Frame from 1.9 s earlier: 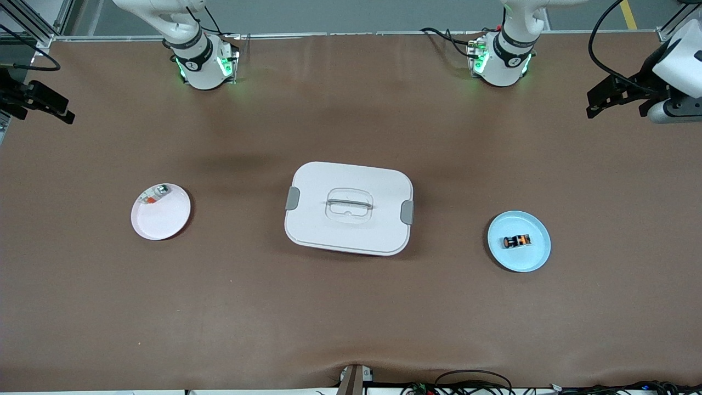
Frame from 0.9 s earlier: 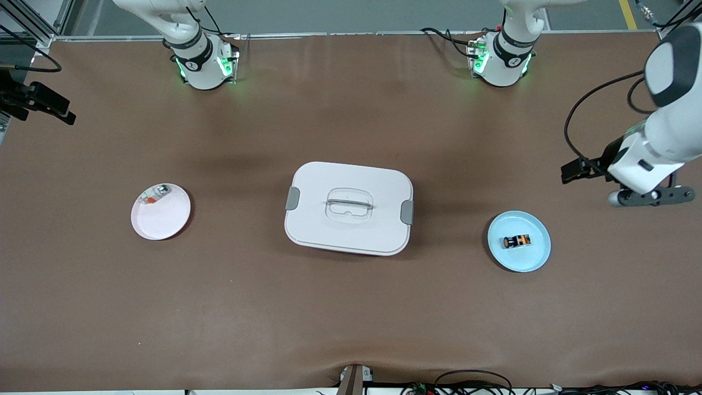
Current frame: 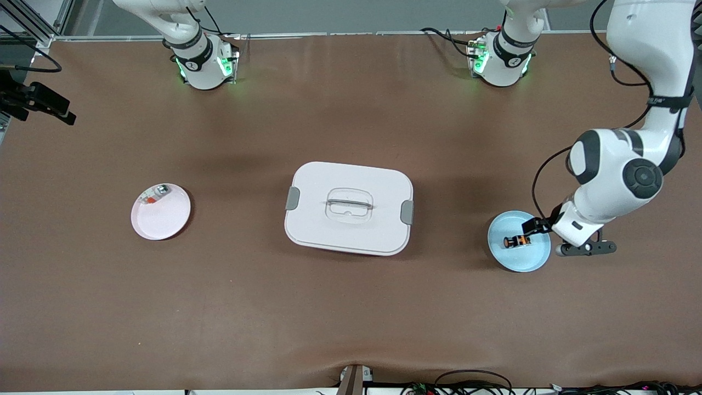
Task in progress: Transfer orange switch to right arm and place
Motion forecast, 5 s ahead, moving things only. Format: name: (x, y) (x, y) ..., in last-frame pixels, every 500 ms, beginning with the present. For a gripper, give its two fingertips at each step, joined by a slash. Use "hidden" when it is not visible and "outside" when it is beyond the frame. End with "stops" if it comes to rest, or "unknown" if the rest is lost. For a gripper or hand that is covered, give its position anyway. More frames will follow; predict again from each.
orange and black switch: (517, 241) (517, 241) (517, 241) (517, 241) (513, 236) (504, 223) (471, 208) (426, 184) (377, 151) (353, 138) (339, 136)
robot's left gripper: (527, 235)/(558, 233) (514, 243)/(543, 241) (508, 244)/(537, 242) (508, 244)/(530, 243) (508, 243)/(530, 243) (501, 226)/(525, 224) (462, 211)/(485, 204) (420, 194)/(438, 178) (369, 165)/(385, 144) (344, 153)/(360, 130) (330, 151)/(345, 129)
robot's right gripper: (29, 117)/(72, 121) (28, 117)/(72, 121) (27, 118)/(71, 122) (27, 118)/(71, 122) (27, 118)/(71, 122) (40, 121)/(85, 122) (75, 123)/(120, 120) (181, 112)/(223, 108) (249, 114)/(283, 112) (290, 118)/(319, 119) (308, 118)/(334, 125)

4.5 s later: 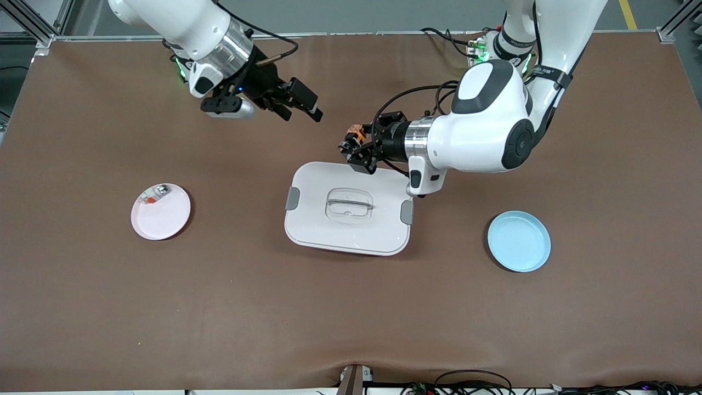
orange and black switch: (353, 138) (339, 136) (334, 135) (331, 134) (330, 134) (330, 135) (325, 133) (308, 131) (264, 138) (197, 157) (142, 182)
robot's left gripper: (344, 153)/(360, 130) (330, 151)/(345, 128) (324, 147)/(340, 124) (323, 145)/(338, 122) (322, 145)/(337, 122) (322, 145)/(338, 122) (328, 159)/(348, 128) (360, 190)/(377, 158) (419, 220)/(440, 191) (492, 230)/(520, 205) (536, 219)/(573, 199)
robot's right gripper: (291, 117)/(320, 119) (308, 118)/(334, 125) (317, 125)/(343, 134) (320, 126)/(346, 135) (330, 129)/(343, 134) (331, 130)/(343, 134) (330, 130)/(342, 134) (313, 119)/(327, 122) (262, 130)/(278, 126) (190, 153)/(205, 143) (124, 184)/(136, 171)

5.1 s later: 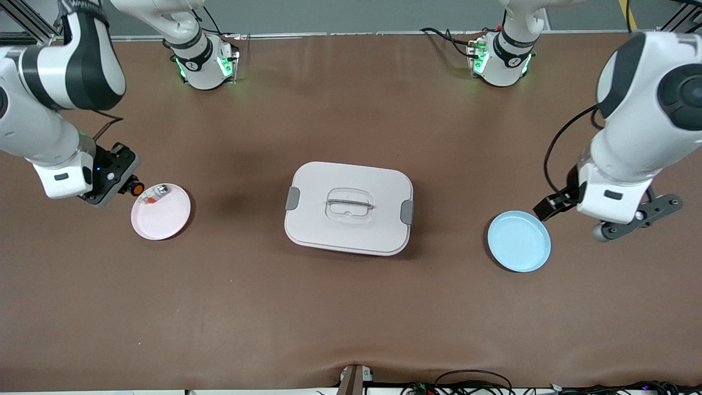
orange and black switch: (133, 187) (134, 204) (138, 210) (144, 213) (154, 212) stops
robot's left gripper: (544, 216)/(583, 197) (580, 180)/(626, 168) (582, 141)/(629, 136) (580, 125)/(627, 123) (580, 128)/(625, 125) (587, 130)/(633, 127) stops
robot's right gripper: (121, 191)/(132, 178) (123, 212)/(131, 199) (134, 220)/(141, 208) (134, 222)/(140, 210) (146, 220)/(152, 209) (151, 221)/(157, 209) (151, 220)/(157, 208) (149, 223)/(158, 204) (137, 221)/(151, 195) (124, 211)/(153, 196) (122, 206)/(154, 204)

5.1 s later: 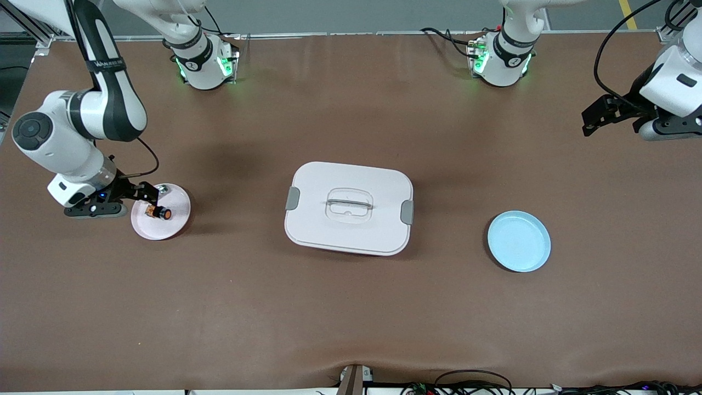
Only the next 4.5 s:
robot's right gripper: (121, 205)/(153, 203) (104, 181)/(140, 178) (63, 171)/(105, 170) (50, 171)/(93, 171) (38, 158)/(83, 159) (27, 130)/(73, 132) (25, 126)/(72, 128) (24, 131)/(70, 133) stops

